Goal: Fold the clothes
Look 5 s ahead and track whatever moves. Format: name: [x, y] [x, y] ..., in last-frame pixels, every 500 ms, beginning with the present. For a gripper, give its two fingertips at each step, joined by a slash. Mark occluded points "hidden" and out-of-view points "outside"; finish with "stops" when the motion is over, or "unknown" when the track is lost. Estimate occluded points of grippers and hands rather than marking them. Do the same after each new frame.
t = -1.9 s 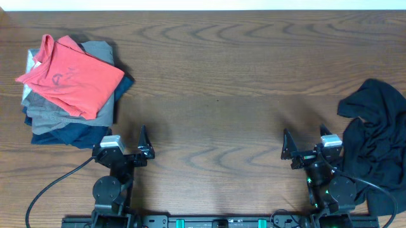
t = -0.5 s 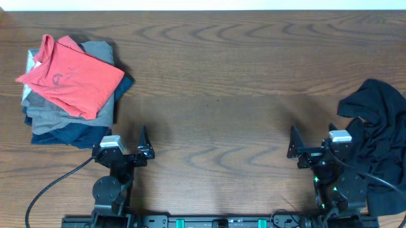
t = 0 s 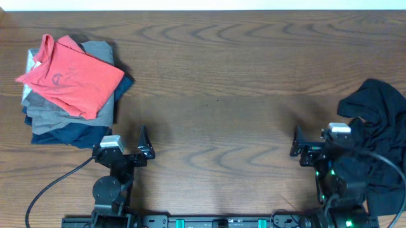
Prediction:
black t-shirt: [377, 146] [376, 146] [376, 146] [376, 146] [374, 146] [351, 141] [333, 136] [322, 131] [317, 130] [317, 130] [270, 115]
robot's left gripper: [112, 129]/[144, 127] [113, 134]/[145, 129] [122, 139]/[153, 134] [124, 141]/[155, 135] [124, 141]/[155, 135] [124, 141]/[155, 135] [124, 136]/[155, 130] [138, 133]/[166, 126] [188, 129]/[213, 129] [232, 131]/[254, 136] [219, 111]/[220, 111]
robot's right gripper: [297, 127]/[332, 129] [297, 133]/[331, 137] [310, 139]/[342, 150] [319, 155]/[341, 165] [329, 167]/[331, 167] [264, 127]/[264, 127] [216, 113]/[226, 108] [268, 114]/[295, 118] [301, 133]/[330, 145] [304, 137]/[334, 150] [306, 139]/[336, 153]

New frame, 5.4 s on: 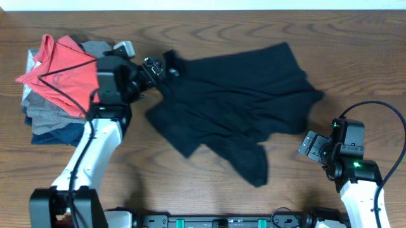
black t-shirt: [232, 103] [229, 103] [227, 103] [227, 103] [227, 103] [226, 104] [225, 104] [225, 104] [225, 104] [225, 104] [222, 107]
robot's left gripper: [146, 70]/[167, 61] [177, 152]/[200, 141] [178, 159]/[203, 146] [175, 156]/[193, 146] [176, 159]/[184, 154] [161, 151]/[162, 151] [141, 137]/[146, 134] [190, 160]/[214, 147] [216, 174]/[239, 161] [225, 168]/[226, 167] [174, 168]/[175, 167]

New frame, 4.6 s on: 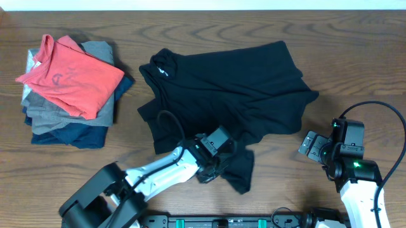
black t-shirt: [225, 104] [221, 107] [218, 110] [221, 110] [226, 110] [231, 110] [231, 110] [226, 106] [222, 104] stops
robot's left gripper: [218, 172]/[219, 171] [169, 164]/[170, 164] [163, 164]/[164, 163] [171, 149]/[172, 148] [172, 145]/[173, 145] stops
robot's right gripper: [307, 140]/[336, 153] [299, 130]/[327, 143] [287, 123]/[310, 133] [308, 128]/[308, 128] [319, 120]/[333, 127] [312, 138]/[327, 146] [309, 133]/[309, 133] [324, 103]/[324, 103] [294, 94]/[303, 97] [308, 114]/[319, 119] [304, 113]/[314, 119]

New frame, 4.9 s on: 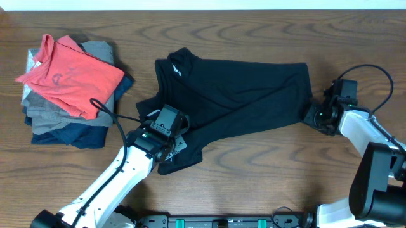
black t-shirt: [219, 103] [219, 103] [223, 103] [236, 102] [246, 118] [259, 116] [267, 119] [258, 73] [253, 72] [250, 85] [247, 97]
robot's left gripper: [172, 145]/[173, 144] [172, 145]/[173, 144] [173, 141]/[174, 141] [169, 123]/[170, 123] [159, 119]/[159, 119] [153, 111]/[154, 111] [152, 79]/[153, 79] [167, 29]/[168, 29] outside [181, 116]/[182, 116] [174, 153]/[175, 153]
robot's right gripper: [304, 116]/[314, 122] [304, 115]/[307, 117] [320, 123]/[320, 123] [362, 122]/[362, 122] [374, 124]/[374, 124] [392, 103]/[392, 103] outside [387, 21]/[387, 21] outside [367, 92]/[367, 92] [343, 132]/[343, 132]

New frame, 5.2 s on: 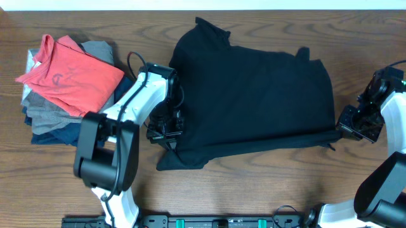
black t-shirt: [246, 100] [246, 100] [246, 100] [246, 100] [245, 98] [251, 99] [263, 116] [266, 92] [266, 29] [263, 40] [259, 101]
robot's left gripper: [174, 153]/[175, 153] [177, 141]/[178, 141] [178, 138]/[179, 138] [178, 138]/[179, 138] [177, 140]/[178, 140] [162, 114]/[162, 114] [148, 93]/[149, 93] [164, 37]/[164, 37] outside [181, 88]/[181, 87] [183, 159]/[183, 159]
robot's right gripper: [344, 136]/[344, 136] [336, 126]/[351, 135] [316, 151]/[329, 160] [314, 146]/[321, 152] [319, 148]/[319, 148] [369, 103]/[369, 103] outside [404, 41]/[404, 41] outside [392, 90]/[392, 90] [380, 154]/[380, 154]

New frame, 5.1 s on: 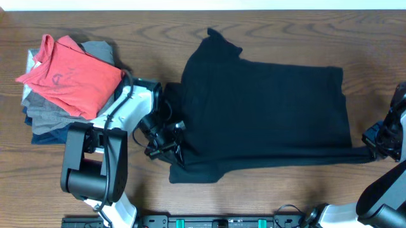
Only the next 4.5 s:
black t-shirt: [258, 113] [258, 106] [254, 103] stops
robot's left gripper: [182, 166]/[183, 166] [187, 145]/[187, 145] [190, 115]/[191, 115] [180, 108]/[183, 108] [182, 115]/[191, 112] [190, 121]/[201, 121] [189, 106]/[189, 106] [189, 101]/[189, 101] [185, 100]/[185, 100] [181, 104]/[181, 104]
robot's right gripper: [380, 159]/[380, 159] [365, 135]/[365, 135] [359, 122]/[359, 122] [358, 120]/[358, 120] [358, 120]/[358, 120] [358, 120]/[358, 120] [358, 120]/[358, 120] [360, 110]/[360, 110] [353, 104]/[355, 105] [342, 121]/[353, 130]

